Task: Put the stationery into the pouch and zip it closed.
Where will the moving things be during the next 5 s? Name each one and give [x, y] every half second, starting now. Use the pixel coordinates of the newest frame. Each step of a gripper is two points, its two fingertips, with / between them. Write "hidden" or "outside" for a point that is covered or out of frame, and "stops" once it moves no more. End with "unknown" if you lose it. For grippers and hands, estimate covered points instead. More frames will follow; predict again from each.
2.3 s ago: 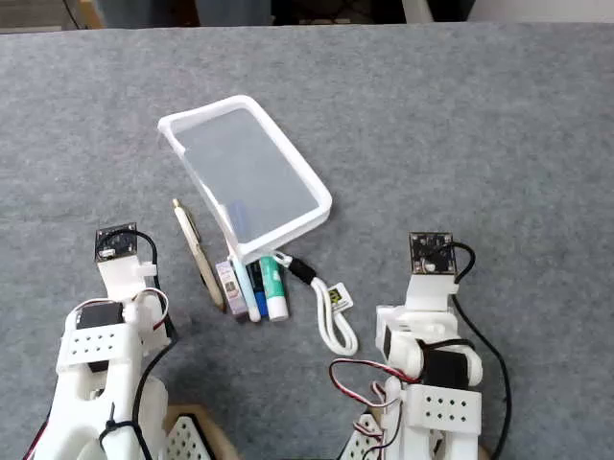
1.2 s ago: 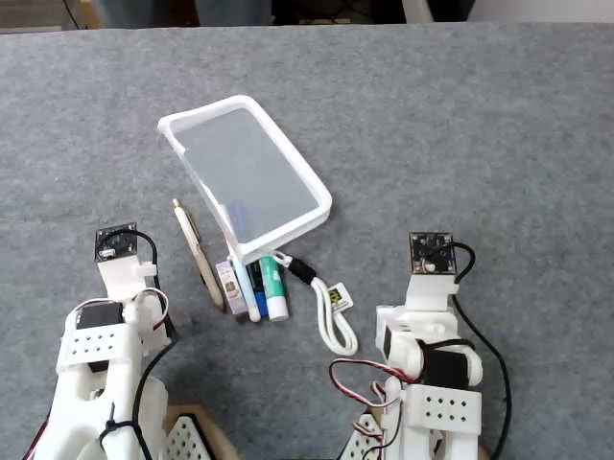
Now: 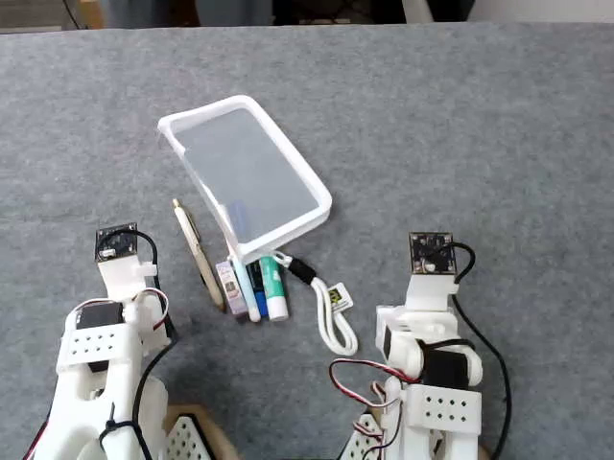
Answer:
right gripper: [411, 314]/[418, 314] [381, 303]/[404, 300] [337, 289]/[380, 280] [308, 270]/[350, 255] [285, 260]/[324, 241] [283, 266]/[321, 246] [285, 265]/[323, 244] [285, 258]/[312, 244] [286, 258]/[299, 250] [284, 262]/[295, 255] [293, 260]/[304, 253]

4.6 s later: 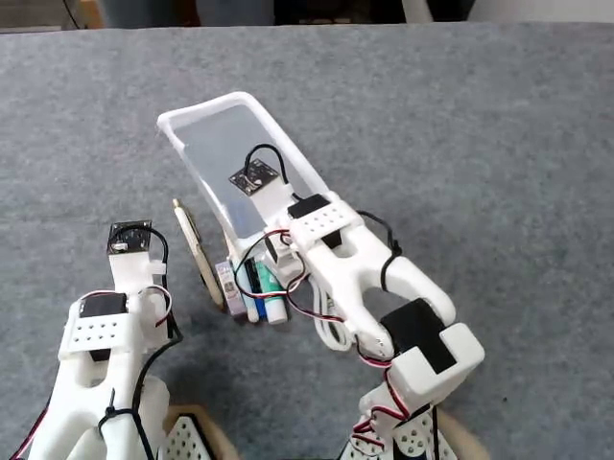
white mesh zipper pouch: [245, 173] [249, 173] [252, 173] [242, 181] [229, 190] [221, 197] [213, 205] [211, 206] [206, 206] [199, 210] [197, 219]
left gripper: [156, 309]/[164, 310] [156, 309]/[164, 310] [147, 304]/[163, 305] [128, 282]/[151, 281] [118, 266]/[154, 262] [120, 263]/[172, 255] [121, 260]/[190, 249] [126, 253]/[196, 242] [126, 241]/[174, 233] [122, 240]/[143, 234] [124, 248]/[133, 243]
right gripper: [284, 263]/[295, 256] [296, 259]/[306, 252] [298, 248]/[309, 241] [267, 244]/[277, 237] [236, 240]/[246, 232] [222, 233]/[231, 225] [207, 226]/[216, 217] [204, 223]/[213, 214] stops

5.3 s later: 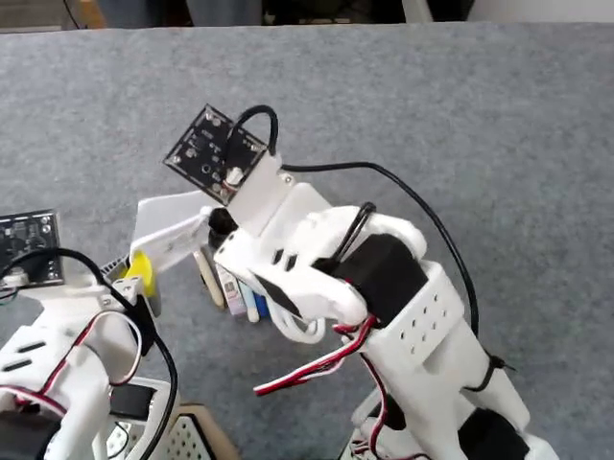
white mesh zipper pouch: [200, 226] [196, 225] [198, 227] [207, 231] [217, 235] [227, 240] [225, 239] [221, 238] [221, 236] [224, 234] [227, 231]
right gripper: [211, 223]/[219, 211] [262, 200]/[269, 188] [277, 200]/[285, 189] [273, 220]/[295, 190] [267, 244]/[307, 190] [261, 268]/[319, 190] [246, 263]/[290, 203] [249, 271]/[266, 246] [250, 272]/[261, 260] stops

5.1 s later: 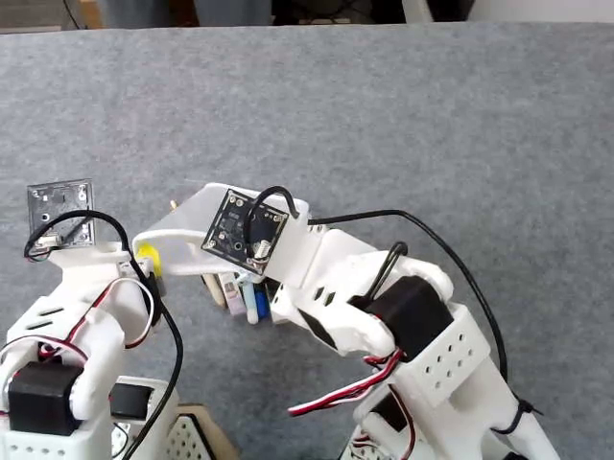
white mesh zipper pouch: [227, 230] [193, 225] [187, 244] [166, 239] [135, 237] [105, 240] [94, 238] [95, 233] stops
blue and black marker: [251, 259] [251, 259] [251, 259] [251, 259] [251, 259] [251, 259] [251, 259] [251, 259] [251, 259] [258, 259] [267, 259]
green and white glue stick: [274, 286] [274, 286] [274, 286] [274, 286] [274, 286] [274, 286] [274, 286] [274, 286] [274, 286] [289, 282] [306, 278]
left gripper: [135, 249]/[145, 244] [111, 249]/[122, 246] [106, 265]/[118, 261] [81, 268]/[93, 262] [59, 275]/[70, 269] [43, 283]/[52, 278] [39, 278]/[48, 273] [43, 269]/[52, 264] stops
right gripper: [251, 274]/[262, 264] [247, 264]/[258, 252] [253, 265]/[315, 181] [307, 273]/[403, 173] [315, 254]/[427, 174] [291, 235]/[382, 194] [269, 242]/[338, 217] [256, 257]/[315, 233] [250, 266]/[305, 242] [252, 268]/[303, 249] [261, 271]/[304, 258]

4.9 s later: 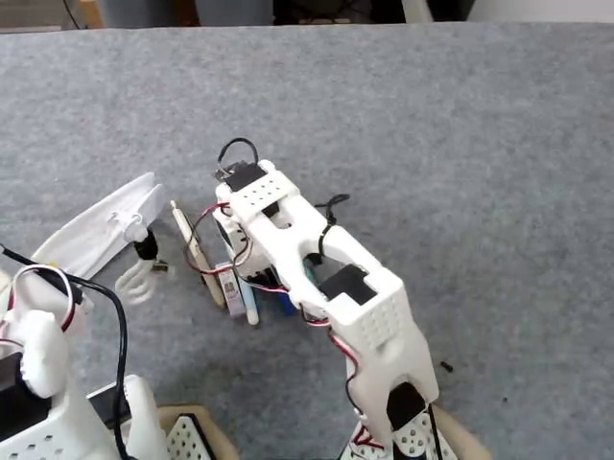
white mesh zipper pouch: [96, 232] [96, 232] [96, 232] [96, 232] [96, 232] [96, 232] [126, 232] [156, 232] stops
blue and black marker: [266, 260] [273, 255] hidden hidden hidden [272, 182] [283, 140] [274, 107] [189, 144] [178, 154] [175, 169]
green and white glue stick: [309, 278] [296, 278] [295, 286] [291, 286] [288, 286] [295, 253] [303, 264] [312, 297] [319, 353] stops
left gripper: [44, 267]/[53, 263] [44, 267]/[53, 263] [44, 267]/[53, 263] [44, 267]/[53, 263] [44, 267]/[53, 263] [44, 267]/[53, 263] [74, 263]/[83, 258] [105, 259]/[113, 254] stops
right gripper: [259, 271]/[306, 257] [271, 270]/[297, 261] [271, 268]/[295, 260] [266, 266]/[290, 258] [261, 264]/[285, 255] [270, 228]/[295, 219] [279, 180]/[300, 171] [265, 148]/[283, 137] [181, 178]/[201, 162] [165, 191]/[186, 178] [163, 200]/[183, 189]

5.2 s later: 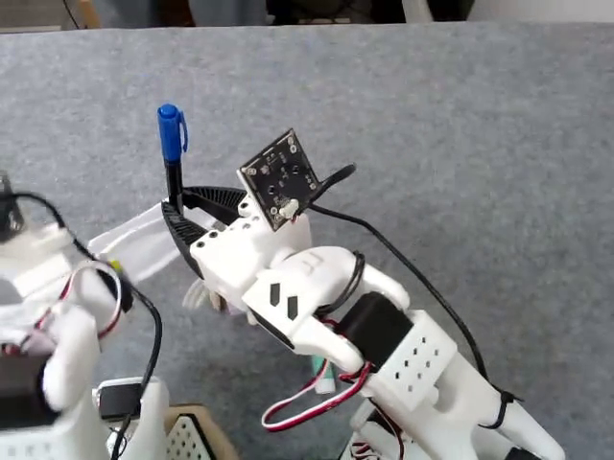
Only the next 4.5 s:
white mesh zipper pouch: [157, 238] [168, 247] [174, 250] [178, 245] stops
blue and black marker: [174, 175] [133, 173] [144, 185] [259, 169] [291, 217] [333, 247] [358, 258] stops
right gripper: [162, 203]/[182, 193] [151, 215]/[165, 200] [169, 229]/[182, 212] [275, 213]/[289, 200] [304, 255]/[317, 245] [340, 279]/[355, 271] [356, 280]/[384, 270] [343, 244]/[381, 232] [336, 222]/[373, 210] [322, 222]/[361, 209]

